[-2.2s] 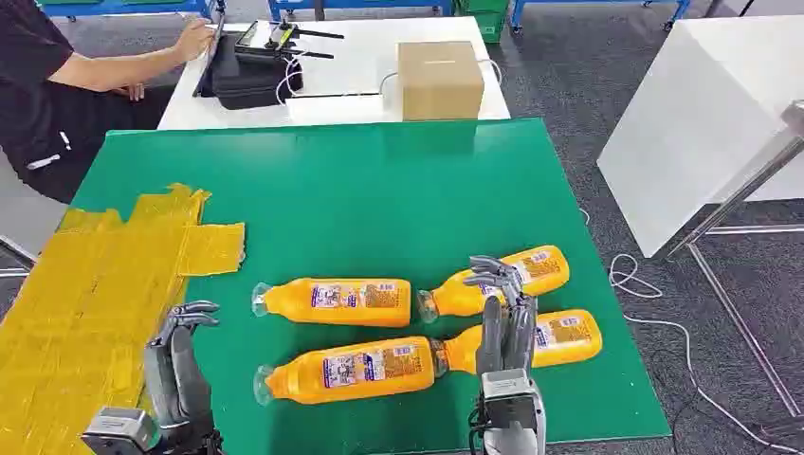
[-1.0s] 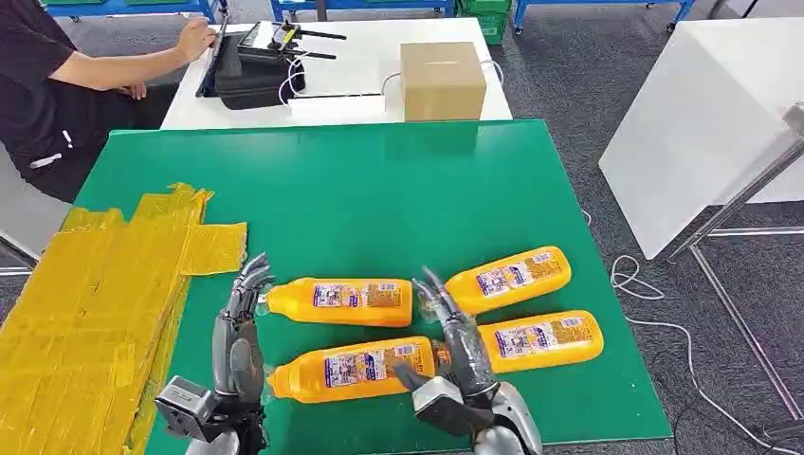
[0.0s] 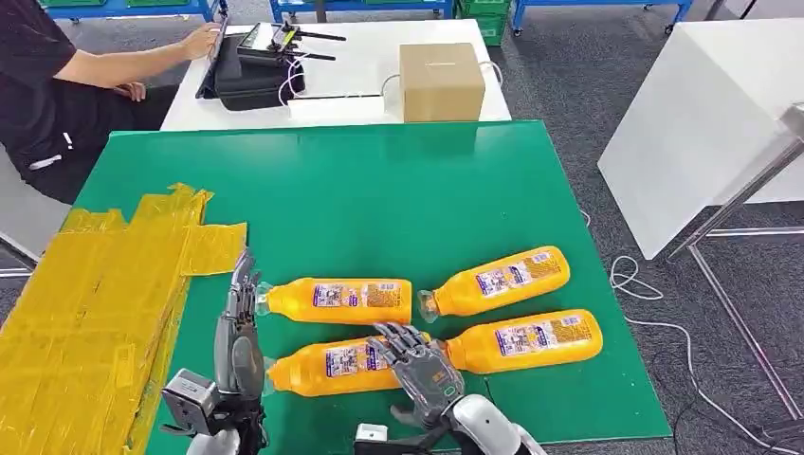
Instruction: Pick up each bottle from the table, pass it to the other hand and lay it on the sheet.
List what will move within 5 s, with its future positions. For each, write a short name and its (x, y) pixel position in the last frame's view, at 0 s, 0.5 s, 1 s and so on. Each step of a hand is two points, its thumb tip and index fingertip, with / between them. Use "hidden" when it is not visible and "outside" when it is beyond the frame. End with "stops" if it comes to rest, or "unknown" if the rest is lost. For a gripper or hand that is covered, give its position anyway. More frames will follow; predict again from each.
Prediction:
orange detergent bottle: (350, 365) (350, 362) (349, 357) (338, 359) (337, 342) (337, 325) (301, 335) (251, 359) (252, 360) (241, 351) (170, 338)
left robot hand: (245, 344)/(249, 250) (242, 338)/(247, 250) (236, 334)/(245, 247) (224, 347)/(220, 273) (209, 337)/(207, 293) (231, 342)/(233, 305) (269, 369)/(271, 302) (255, 372)/(266, 303) (259, 373)/(268, 327) (269, 361)/(239, 308) (213, 355)/(191, 293)
right robot hand: (393, 410)/(368, 341) (392, 392)/(369, 329) (390, 386)/(368, 329) (385, 394)/(370, 335) (376, 394)/(373, 327) (368, 386)/(374, 315) (341, 389)/(340, 318) (308, 407)/(293, 335) (307, 411)/(289, 338) (317, 394)/(314, 309) (348, 334)/(358, 254)

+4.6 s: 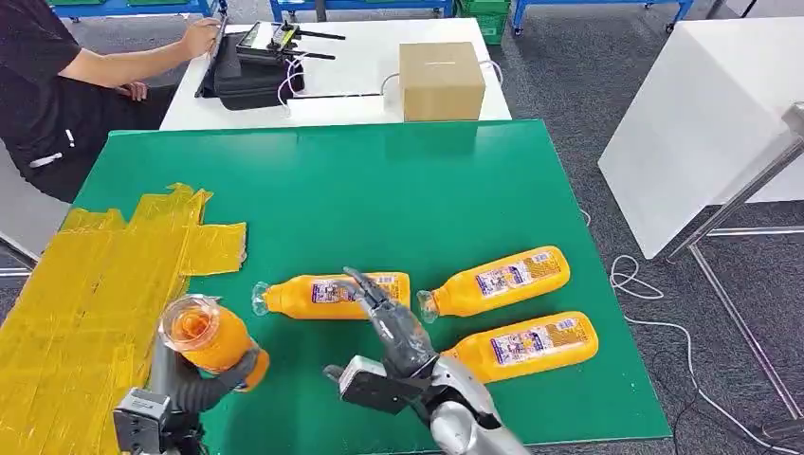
orange detergent bottle: (217, 343) (158, 337) (144, 337) (132, 322) (137, 315) (143, 314) (143, 315) (143, 315) (143, 315) (135, 312) (121, 274)
orange detergent bottle: (335, 295) (335, 295) (335, 295) (335, 295) (336, 295) (336, 291) (333, 281) (321, 264) (270, 290) (224, 330) (200, 355)
left robot hand: (258, 352)/(214, 299) (202, 356)/(185, 292) (184, 355)/(191, 293) (169, 341)/(180, 269) (172, 335)/(192, 266) (178, 334)/(210, 271) (184, 336)/(228, 278) (200, 344)/(235, 286) (223, 347)/(233, 293) (224, 351)/(227, 299) (213, 359)/(221, 307)
right robot hand: (327, 371)/(337, 283) (354, 325)/(363, 247) (356, 302)/(361, 236) (353, 306)/(354, 248) (346, 313)/(353, 262) (344, 316)/(354, 268) (349, 314)/(358, 262) (352, 307)/(359, 250) (320, 332)/(315, 269) (283, 368)/(269, 303) (263, 391)/(246, 327)
person's right hand: (209, 21)/(220, 24) (210, 23)/(221, 26) (208, 24)/(219, 26) (209, 23)/(222, 24) (210, 23)/(222, 25) (204, 23)/(216, 25) (189, 20)/(199, 26) (140, 87)/(148, 95) (101, 164)/(108, 177) (96, 227)/(95, 249) (95, 253)/(93, 286)

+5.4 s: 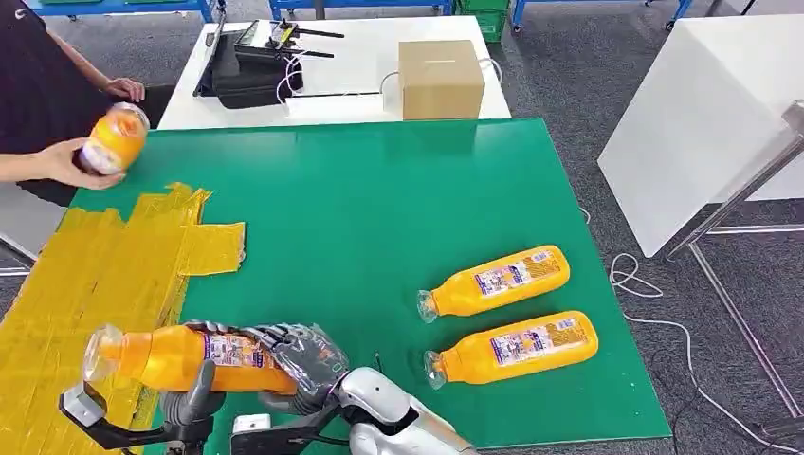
orange detergent bottle: (113, 142) (143, 109) (147, 109) (149, 110) (152, 113) (148, 117) (144, 120) (143, 120) (144, 116) stops
orange detergent bottle: (196, 359) (187, 332) (164, 343) (168, 350) (176, 338) (173, 340) stops
orange detergent bottle: (518, 348) (518, 348) (518, 348) (518, 348) (516, 347) (505, 340) (495, 333) (460, 348) (408, 376) (349, 336) (330, 315)
left robot hand: (209, 362)/(217, 324) (205, 354)/(206, 297) (186, 371)/(193, 308) (186, 372)/(201, 310) (186, 355)/(209, 292) (197, 352)/(213, 286) (209, 349)/(216, 281) (193, 354)/(218, 291) (160, 365)/(219, 310) (241, 362)/(253, 302) (279, 365)/(268, 313)
right robot hand: (261, 397)/(244, 331) (313, 391)/(305, 311) (447, 382)/(435, 297) (542, 379)/(517, 295) (571, 373)/(540, 295) (549, 360)/(532, 296) (528, 347)/(524, 296) (496, 365)/(490, 314) (457, 403)/(438, 343) (396, 377)/(392, 310) (374, 365)/(373, 297)
person's right hand: (90, 141)/(124, 176) (131, 119)/(139, 140) (165, 63)/(171, 73) (193, 30)/(206, 36) (198, 30)/(213, 38) (197, 35)/(211, 45) (196, 40)/(208, 51) (160, 51)/(171, 63) (99, 68)/(109, 79) (97, 227)/(95, 245) (144, 308)/(122, 344)

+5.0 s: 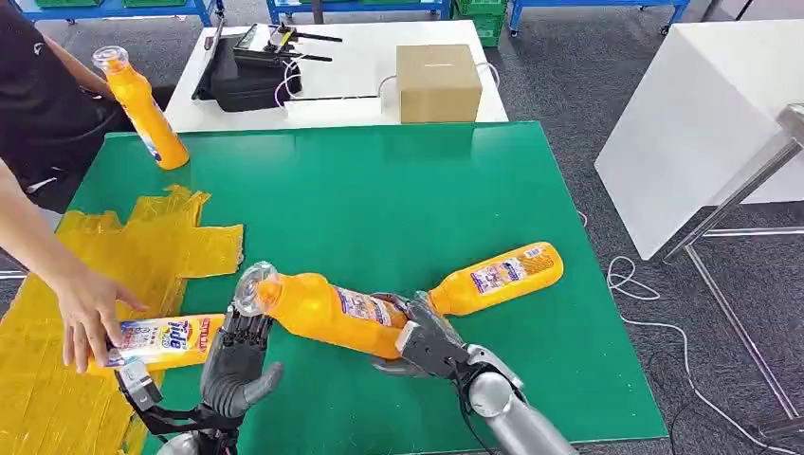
orange detergent bottle: (146, 112) (143, 111) (144, 111) (146, 111) (146, 111) (152, 109) (168, 107) stops
orange detergent bottle: (170, 342) (95, 278) (88, 202) (80, 127) (92, 122) (113, 117) (132, 108) stops
orange detergent bottle: (330, 315) (279, 324) (269, 336) (260, 348) (178, 328) (103, 357) (113, 349) (133, 335) (141, 321) (97, 265) (54, 176)
orange detergent bottle: (494, 279) (494, 279) (494, 279) (494, 279) (494, 279) (494, 279) (495, 282) (497, 284) (497, 281) (447, 287) (356, 305)
left robot hand: (279, 365)/(268, 313) (293, 361)/(286, 282) (287, 367)/(276, 295) (281, 373)/(266, 308) (212, 338)/(155, 295) (138, 366)/(129, 307) (152, 356)/(149, 288) (176, 346)/(177, 281) (186, 341)/(196, 278) (177, 353)/(208, 292) (198, 368)/(230, 310)
right robot hand: (374, 365)/(373, 297) (319, 381)/(319, 313) (308, 394)/(305, 325) (297, 407)/(290, 337) (367, 361)/(369, 284) (450, 328)/(442, 258) (501, 305)/(496, 231) (504, 307)/(508, 246) (506, 305)/(515, 256) (469, 320)/(471, 267) (390, 353)/(385, 287)
person's right hand: (144, 308)/(122, 344) (69, 248)/(38, 288) (67, 197)/(62, 231) (65, 147)/(85, 173) (87, 147)/(111, 175) (114, 143)/(141, 170) (132, 132)/(155, 160) (107, 213)/(104, 233) (99, 270)/(77, 297) (73, 246)/(68, 289) (35, 179)/(66, 219)

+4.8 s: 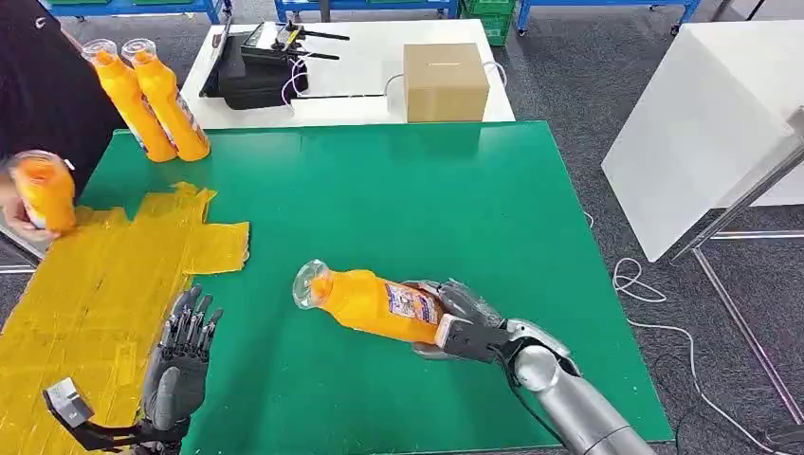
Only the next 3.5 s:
orange detergent bottle: (170, 104) (171, 104) (173, 103) (187, 103) stops
orange detergent bottle: (132, 104) (134, 104) (136, 104) (149, 103) stops
orange detergent bottle: (43, 194) (72, 150) (100, 107) (114, 104) stops
orange detergent bottle: (377, 305) (323, 305) (270, 305) (242, 331) (247, 331) (163, 309) (162, 318) (170, 300)
left robot hand: (172, 370)/(220, 310) (237, 366)/(245, 309) (301, 362)/(270, 308) (281, 362)/(260, 294) (280, 349)/(250, 282) (198, 322)/(178, 259) (188, 332)/(191, 272) (186, 324)/(196, 269)
right robot hand: (413, 347)/(406, 284) (356, 361)/(354, 291) (299, 376)/(301, 298) (276, 398)/(283, 324) (288, 407)/(276, 315) (344, 353)/(339, 280) (375, 323)/(356, 270) (381, 321)/(357, 271)
person's right hand: (18, 190)/(50, 234) (60, 162)/(89, 197) (103, 134)/(127, 160) (106, 122)/(108, 153) (97, 173)/(94, 189) (97, 172)/(94, 187) (95, 173)/(91, 189) (85, 184)/(78, 199)

